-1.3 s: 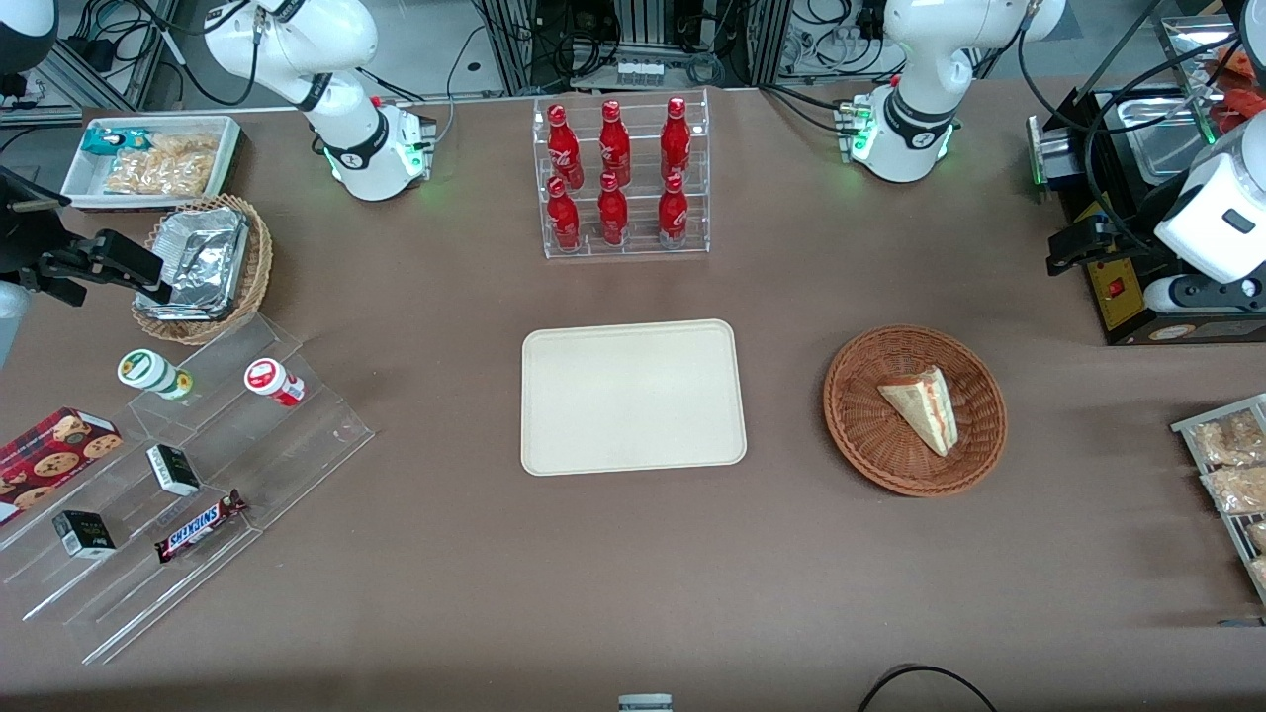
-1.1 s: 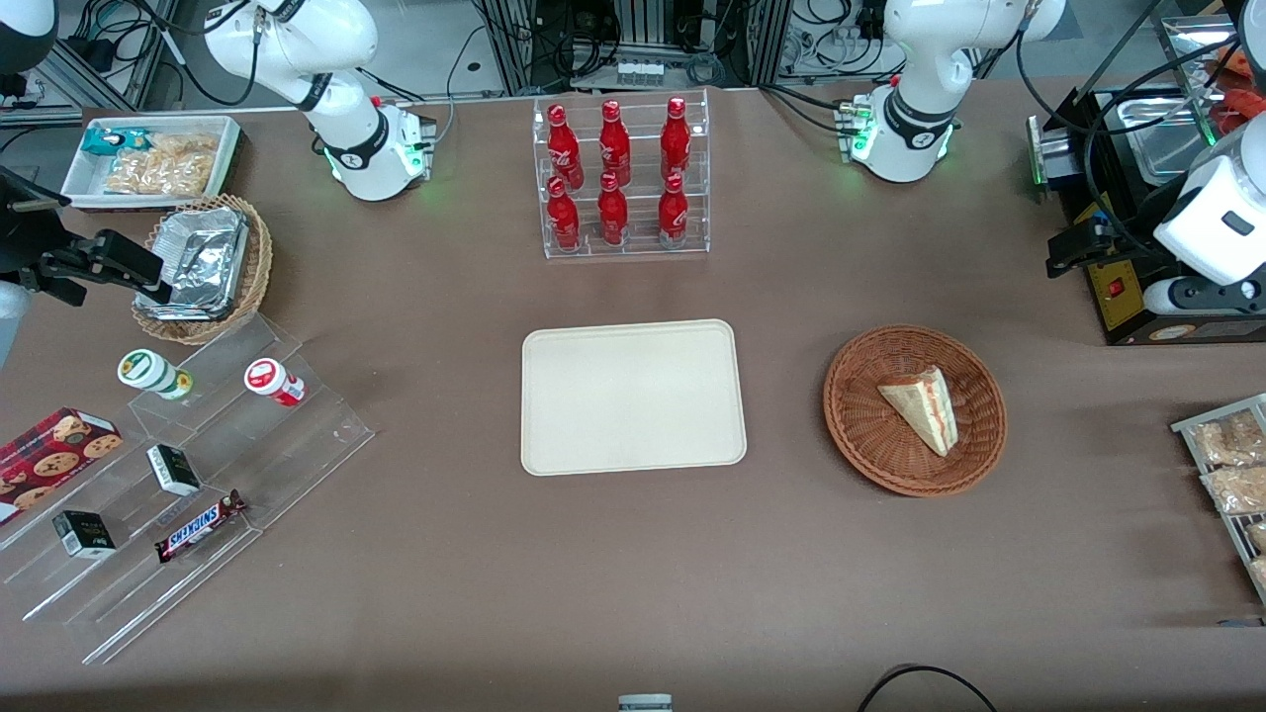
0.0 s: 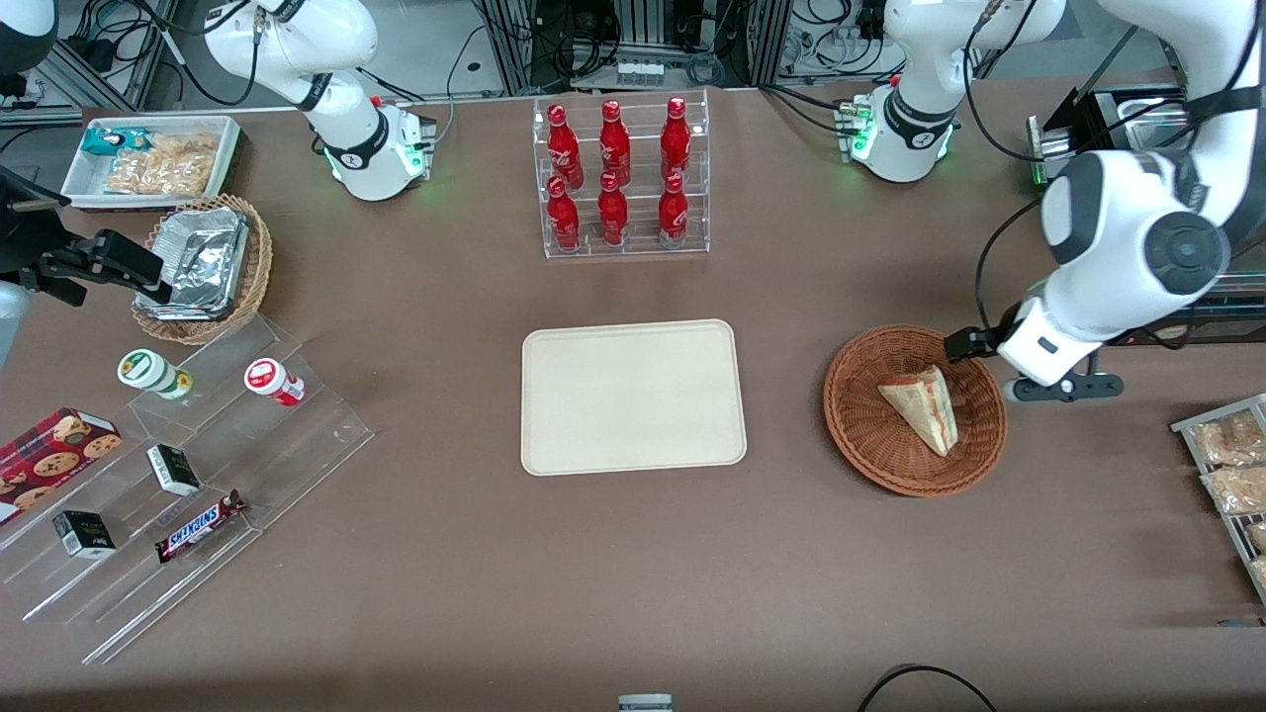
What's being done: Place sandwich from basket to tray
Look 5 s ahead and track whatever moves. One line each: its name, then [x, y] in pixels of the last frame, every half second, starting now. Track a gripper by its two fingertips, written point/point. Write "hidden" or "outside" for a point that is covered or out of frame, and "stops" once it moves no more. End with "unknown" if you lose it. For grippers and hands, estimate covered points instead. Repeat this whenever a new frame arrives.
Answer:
triangular sandwich: [922, 407] [922, 407] [922, 407] [922, 407] [922, 407] [892, 409] [832, 415] [764, 418] [707, 410] [649, 403] [639, 401]
gripper: [954, 357]/[1015, 354] [927, 384]/[975, 357] [922, 402]/[954, 362] [912, 409]/[941, 370] [915, 405]/[929, 385] [908, 395]/[917, 389] [836, 396]/[845, 394] [753, 399]/[763, 398] [676, 385]/[684, 383] [639, 382]/[647, 379] [630, 383]/[641, 380]

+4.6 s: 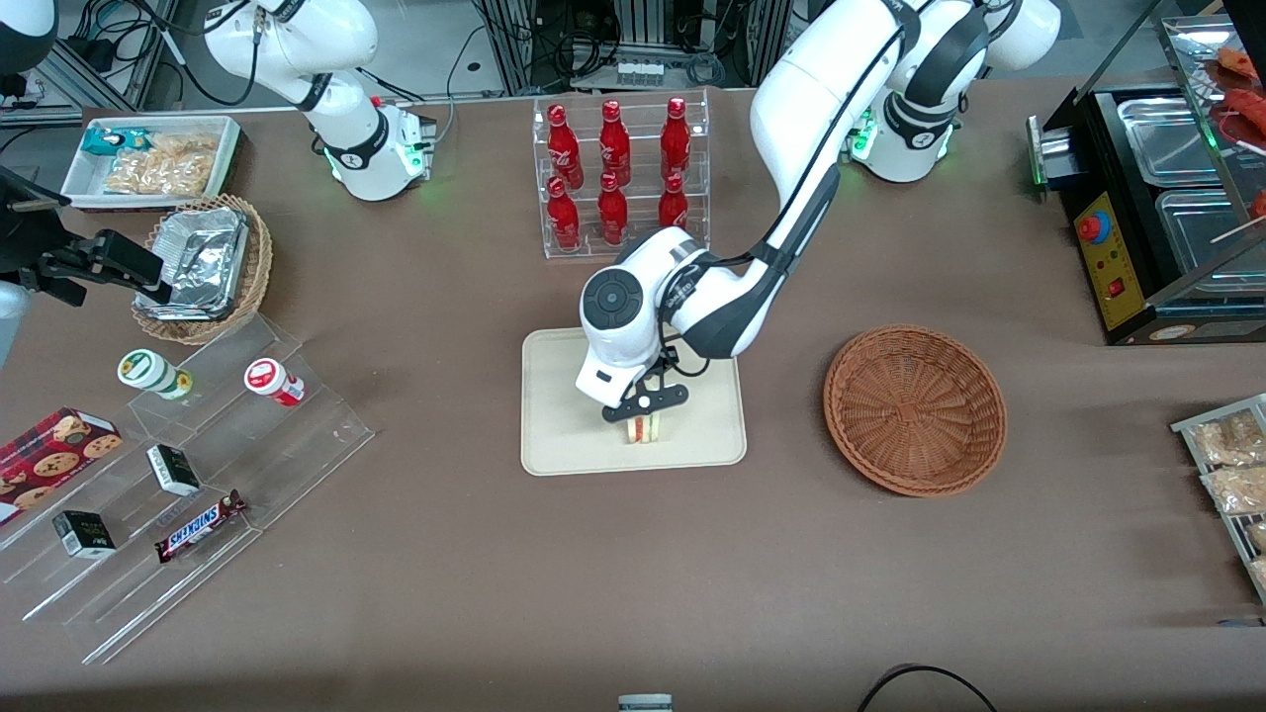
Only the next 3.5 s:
gripper: [636, 382]/[645, 379] [629, 383]/[642, 379] [598, 385]/[648, 371] [657, 389]/[712, 364] [758, 403]/[815, 378] [870, 370]/[935, 353] [975, 310]/[1047, 301] [1031, 265]/[1109, 262]

